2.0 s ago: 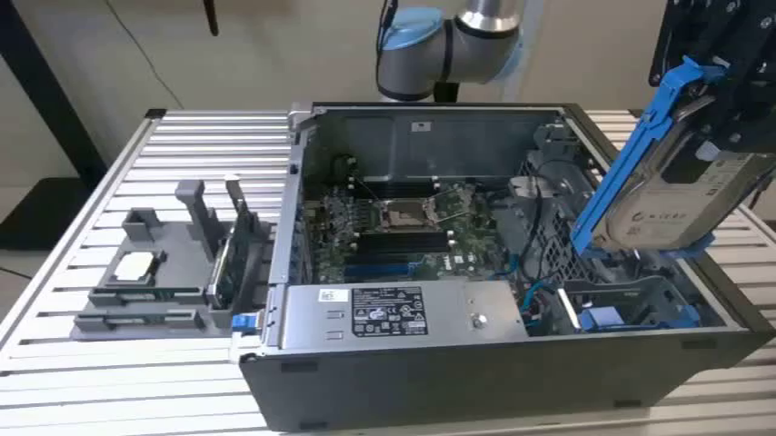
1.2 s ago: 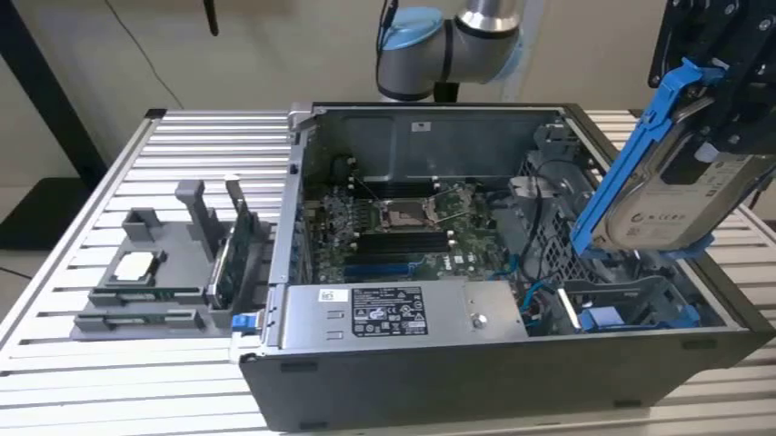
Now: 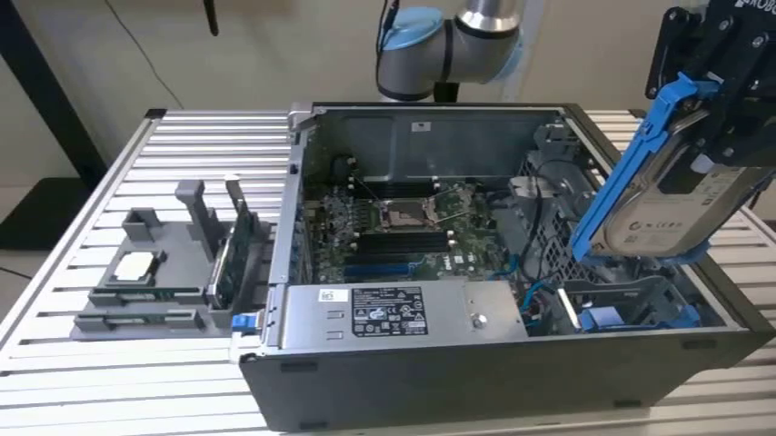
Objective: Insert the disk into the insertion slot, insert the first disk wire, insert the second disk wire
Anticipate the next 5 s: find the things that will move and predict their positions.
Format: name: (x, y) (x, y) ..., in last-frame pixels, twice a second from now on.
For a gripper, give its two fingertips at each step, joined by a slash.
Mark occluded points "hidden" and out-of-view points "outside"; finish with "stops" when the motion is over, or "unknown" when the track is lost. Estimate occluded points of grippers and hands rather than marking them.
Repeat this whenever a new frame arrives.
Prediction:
hard disk in blue caddy: (679, 178) (680, 183) (684, 188) (687, 191) (688, 194) (688, 196) (687, 198) (686, 200) (684, 203) (681, 207) (679, 211)
gripper: (653, 169)/(671, 189) (654, 174)/(671, 194) (658, 178)/(676, 198) (662, 183)/(680, 202) (663, 186)/(682, 205) (663, 186)/(681, 206) (662, 188)/(680, 208) (661, 190)/(678, 210) (660, 190)/(678, 210) (658, 194)/(675, 214) (654, 200)/(671, 220)

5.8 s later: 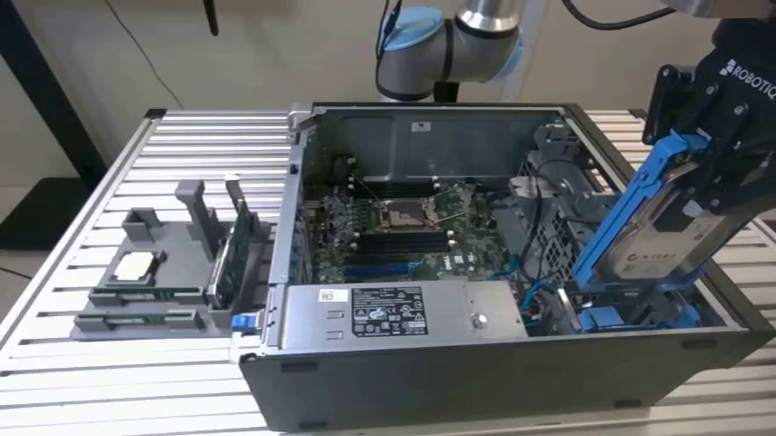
hard disk in blue caddy: (674, 217) (671, 220) (668, 223) (665, 227) (661, 231) (660, 234) (660, 235) (660, 238) (658, 241) (656, 245) (653, 249)
gripper: (649, 207)/(666, 226) (647, 210)/(664, 229) (645, 213)/(661, 233) (642, 217)/(658, 236) (639, 220)/(654, 240) (639, 222)/(654, 242) (638, 225)/(653, 245) (638, 227)/(653, 247) (637, 230)/(652, 250) (635, 233)/(650, 253) (632, 238)/(647, 258)

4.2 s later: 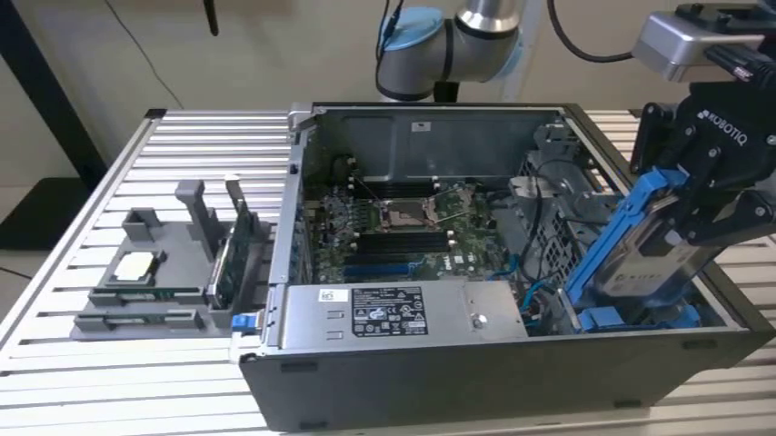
hard disk in blue caddy: (657, 242) (655, 247) (652, 251) (650, 254) (648, 256) (647, 257) (647, 258) (646, 260) (640, 270) (627, 290) (614, 310)
gripper: (636, 231)/(651, 251) (634, 235)/(649, 255) (631, 240)/(645, 260) (629, 244)/(642, 264) (627, 246)/(641, 266) (627, 247)/(640, 266) (626, 247)/(640, 267) (625, 249)/(638, 269) (625, 249)/(638, 269) (622, 243)/(643, 275) (624, 239)/(646, 271)

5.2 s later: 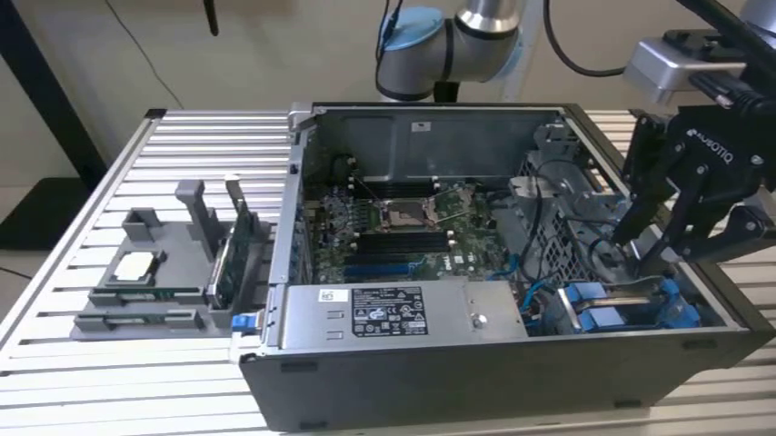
gripper: (626, 236)/(649, 268) (629, 231)/(652, 263) (630, 229)/(653, 261) (625, 224)/(647, 255) (623, 219)/(643, 251) stops

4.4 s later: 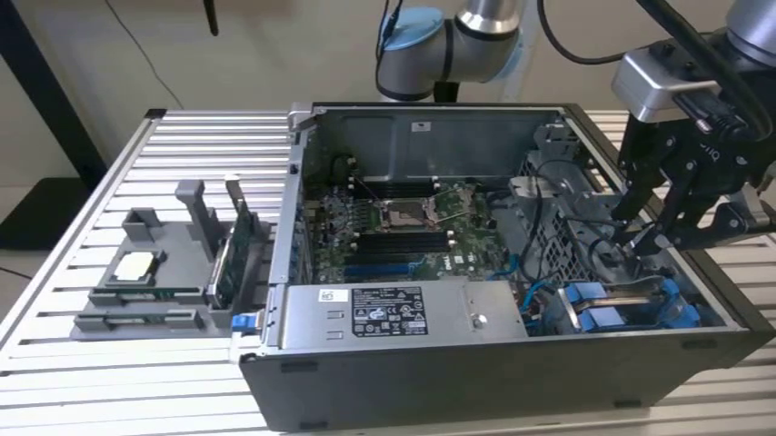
gripper: (623, 218)/(644, 250) (623, 218)/(644, 250) (618, 217)/(638, 249) (618, 217)/(635, 245) (616, 215)/(630, 239) stops

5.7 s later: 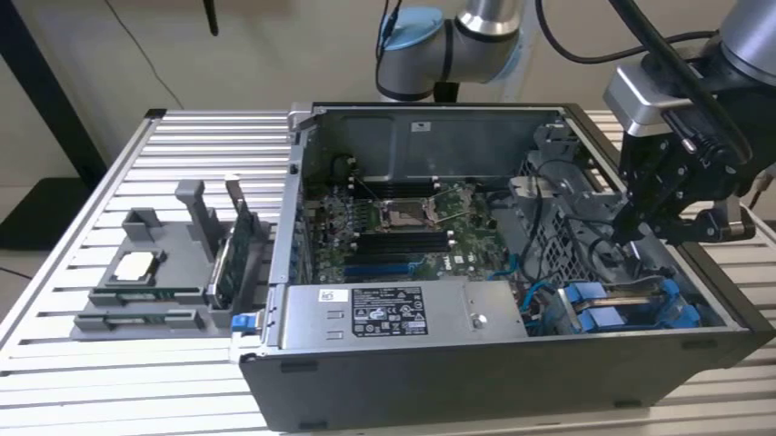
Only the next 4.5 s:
black disk cable: (593, 222) (594, 224) (595, 226) (595, 229) (596, 232) (598, 234) (599, 237) stops
gripper: (624, 227)/(628, 235) (623, 227)/(628, 235) (625, 231)/(630, 239) (630, 240)/(635, 249) (636, 251)/(642, 259) (641, 259)/(647, 267) (641, 259)/(647, 267) (643, 266)/(650, 274) (644, 268)/(651, 276) (649, 270)/(655, 277)

